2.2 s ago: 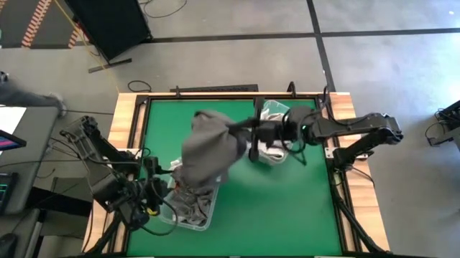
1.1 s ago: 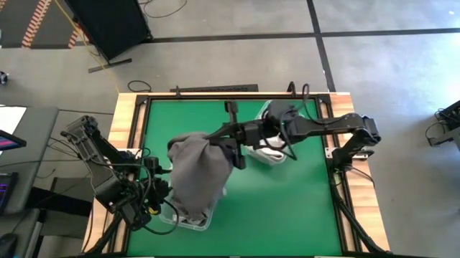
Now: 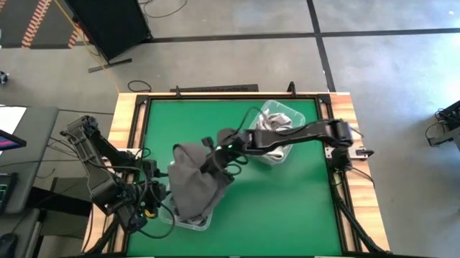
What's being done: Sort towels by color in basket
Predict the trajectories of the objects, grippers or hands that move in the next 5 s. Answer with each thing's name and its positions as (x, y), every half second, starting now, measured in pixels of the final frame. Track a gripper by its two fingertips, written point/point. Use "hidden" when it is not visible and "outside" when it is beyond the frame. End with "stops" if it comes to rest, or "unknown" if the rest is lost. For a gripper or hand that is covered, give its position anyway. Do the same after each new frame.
robot's left gripper: (171, 176)/(171, 191) (172, 177)/(172, 192) (178, 183)/(177, 198) (186, 181)/(185, 195) (198, 172)/(196, 186) (201, 177)/(198, 189) (200, 176)/(198, 187) (195, 187)/(191, 200) (187, 193)/(183, 207) (179, 225)/(172, 240) (186, 217)/(180, 232)
robot's right gripper: (200, 171)/(200, 171) (192, 176)/(191, 175) (196, 184)/(192, 176) (210, 181)/(204, 167) (229, 177)/(226, 163) (245, 186)/(242, 172) (250, 194)/(247, 179) (251, 197)/(248, 183) (250, 196)/(247, 181) (251, 198)/(248, 183) (257, 193)/(254, 178)

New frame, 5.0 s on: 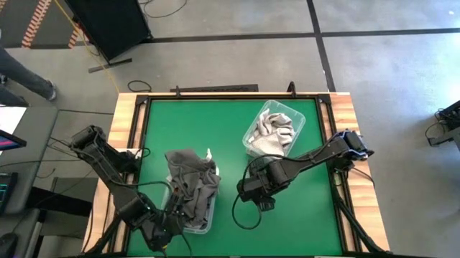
robot's left gripper: (186, 218)/(180, 232) (185, 217)/(179, 231) (182, 213)/(177, 228) (178, 216)/(173, 231) (177, 217)/(172, 231) (180, 216)/(174, 231) (174, 188)/(170, 204) (165, 170)/(160, 185) (163, 165)/(158, 179) (162, 161)/(158, 175) (170, 166)/(166, 179)
robot's right gripper: (256, 194)/(253, 179) (264, 185)/(262, 170) (267, 172)/(266, 158) (275, 158)/(276, 145) (293, 155)/(297, 143) (287, 162)/(291, 148) (299, 163)/(302, 147) (304, 159)/(306, 143) (310, 155)/(310, 139) (300, 153)/(303, 137) (291, 155)/(292, 143)

